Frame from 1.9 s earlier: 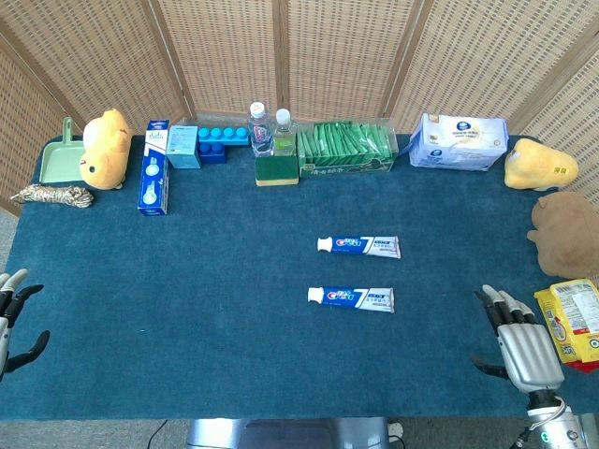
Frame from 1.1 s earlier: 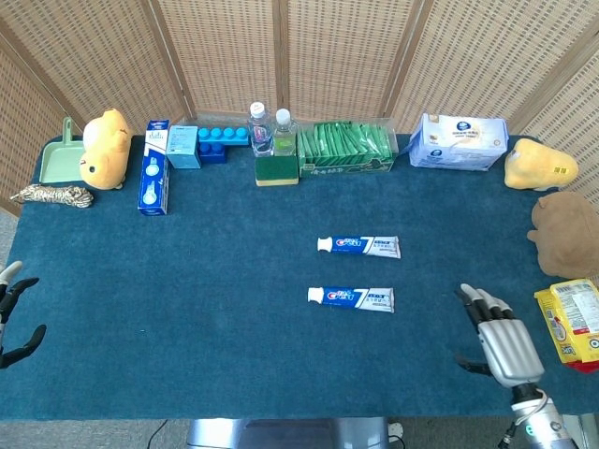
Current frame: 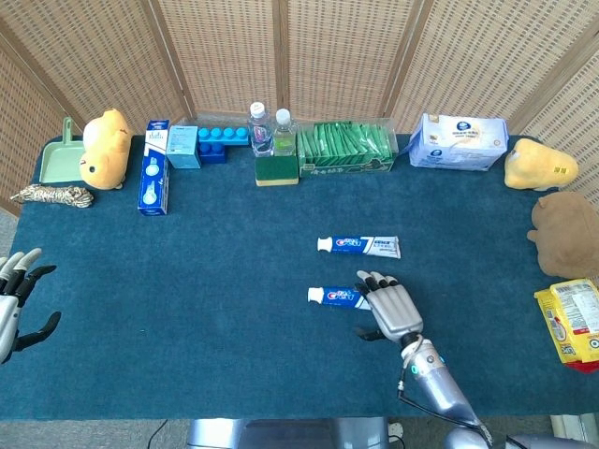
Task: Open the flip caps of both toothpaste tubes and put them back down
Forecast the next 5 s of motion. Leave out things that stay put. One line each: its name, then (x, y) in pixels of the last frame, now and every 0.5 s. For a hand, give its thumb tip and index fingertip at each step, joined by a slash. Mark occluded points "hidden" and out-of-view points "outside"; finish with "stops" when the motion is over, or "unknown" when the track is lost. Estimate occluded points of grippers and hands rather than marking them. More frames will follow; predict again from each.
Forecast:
blue and white toothpaste tube: (351, 298) (351, 298) (352, 301) (352, 303) (352, 303) (352, 303) (352, 303) (353, 303) (344, 298) (339, 302) (340, 304)
left robot hand: (58, 312)/(55, 267) (57, 312)/(53, 267) (56, 312)/(52, 267) (56, 310)/(53, 265) (55, 310)/(52, 264) (55, 309)/(51, 264) (54, 309)/(49, 264) (52, 310)/(48, 264) (41, 314)/(34, 268) (49, 312)/(43, 266) (85, 307)/(89, 264)
right robot hand: (357, 331)/(357, 285) (350, 323)/(348, 278) (356, 320)/(354, 278) (361, 318)/(360, 280) (361, 317)/(360, 281) (361, 318)/(359, 281) (362, 319)/(360, 282) (367, 317)/(361, 283) (359, 313)/(352, 280) (350, 316)/(349, 287) (351, 318)/(352, 289)

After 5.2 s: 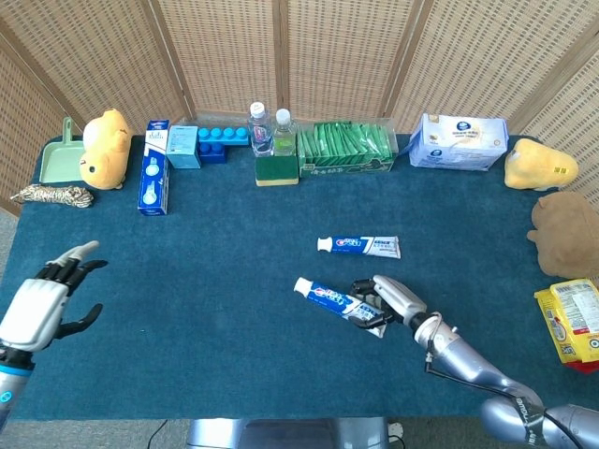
blue and white toothpaste tube: (341, 305) (326, 316) (314, 320) (307, 323) (305, 329) (305, 333) (309, 335) (311, 337) (312, 345) (307, 361) (317, 345)
left robot hand: (100, 305)/(107, 263) (178, 305)/(191, 268) (222, 312)/(241, 277) (247, 319)/(269, 288) (256, 320)/(278, 293) (260, 321)/(281, 302) (261, 319)/(279, 308) (259, 316)/(276, 306) (258, 313)/(279, 298) (261, 311)/(284, 293) (236, 297)/(259, 273)
right robot hand: (351, 319)/(353, 290) (338, 330)/(338, 299) (325, 334)/(326, 304) (318, 337)/(319, 308) (316, 343)/(316, 313) (316, 347)/(316, 317) (319, 348)/(320, 319) (321, 351)/(322, 323) (320, 361)/(320, 331) (315, 375)/(313, 344) (327, 358)/(326, 329)

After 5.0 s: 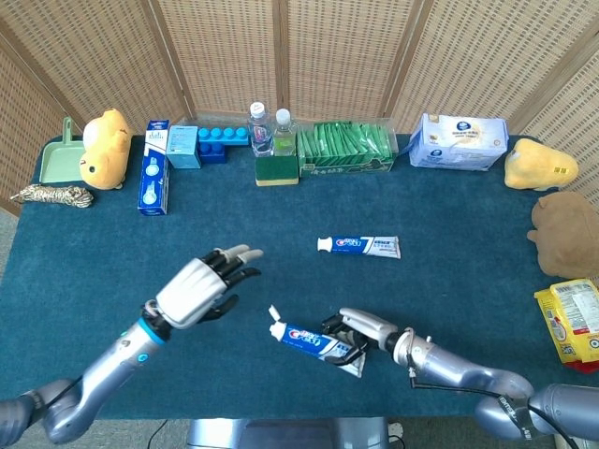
blue and white toothpaste tube: (317, 345) (338, 321) (349, 321) (354, 326) stops
blue and white toothpaste tube: (359, 246) (359, 246) (359, 246) (359, 246) (359, 246) (359, 246) (360, 246) (360, 250) (358, 260) stops
left robot hand: (236, 297)/(259, 273) (148, 285)/(164, 254) (116, 289)/(127, 254) (99, 295)/(108, 259) (89, 300)/(96, 263) (87, 302)/(94, 264) (85, 302)/(92, 265) (83, 303)/(89, 266) stops
right robot hand: (327, 358)/(326, 329) (348, 331)/(345, 305) (365, 326)/(360, 304) (373, 309)/(368, 275) (370, 289)/(366, 245) (363, 276)/(361, 235) (356, 271)/(357, 229) (348, 275)/(348, 236) (350, 285)/(346, 243) (366, 275)/(357, 235) (369, 273)/(356, 236)

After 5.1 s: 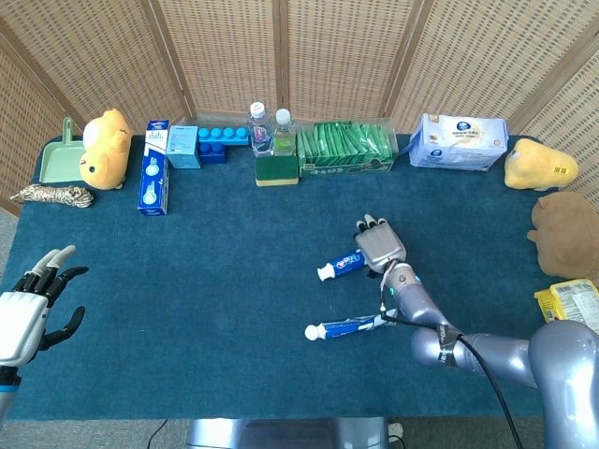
blue and white toothpaste tube: (358, 259) (352, 263) (349, 264) (347, 273) (345, 289) (330, 303) (319, 304) (315, 307) stops
left robot hand: (81, 307)/(88, 268) (76, 310)/(81, 271) (78, 311)/(83, 272) (109, 307)/(118, 270) (156, 300)/(170, 267) (191, 298)/(210, 267) (220, 304)/(237, 272) (239, 306)/(253, 274) (256, 306)/(268, 275) (262, 304)/(276, 277) (267, 303)/(279, 280)
right robot hand: (369, 273)/(356, 237) (365, 272)/(351, 245) (359, 272)/(351, 247) (354, 282)/(354, 257) (350, 298)/(355, 274) (335, 311)/(339, 286) (326, 314)/(329, 286) (322, 316)/(325, 288) stops

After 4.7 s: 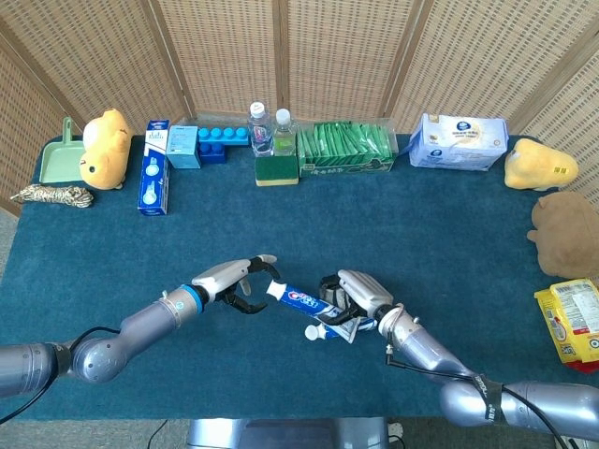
left robot hand: (266, 304)/(279, 278) (267, 302)/(279, 282) (266, 300)/(277, 285) (265, 299)/(275, 286) (263, 298)/(269, 288) (260, 297)/(265, 291) (259, 295)/(270, 274) (263, 297)/(276, 273) (267, 299)/(279, 281) (266, 298)/(275, 284) (265, 297)/(273, 283)

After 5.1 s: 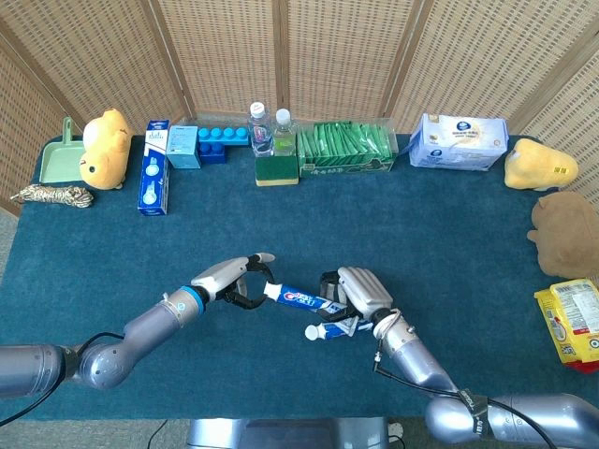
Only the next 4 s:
blue and white toothpaste tube: (310, 303) (318, 296) (328, 288) (338, 281) (359, 272) (375, 267) (381, 271) stops
left robot hand: (265, 297)/(272, 283) (260, 293)/(265, 284) (254, 289)/(261, 277) (238, 283)/(248, 260) (159, 275)/(168, 236) (78, 296)/(80, 254) (56, 311)/(54, 268) (27, 335)/(19, 293) (29, 344)/(21, 300)
right robot hand: (318, 311)/(322, 284) (327, 306)/(329, 279) (336, 299)/(339, 273) (347, 293)/(350, 268) (367, 282)/(369, 257) (385, 273)/(384, 239) (412, 275)/(412, 220) (461, 302)/(463, 256) (483, 338)/(488, 293)

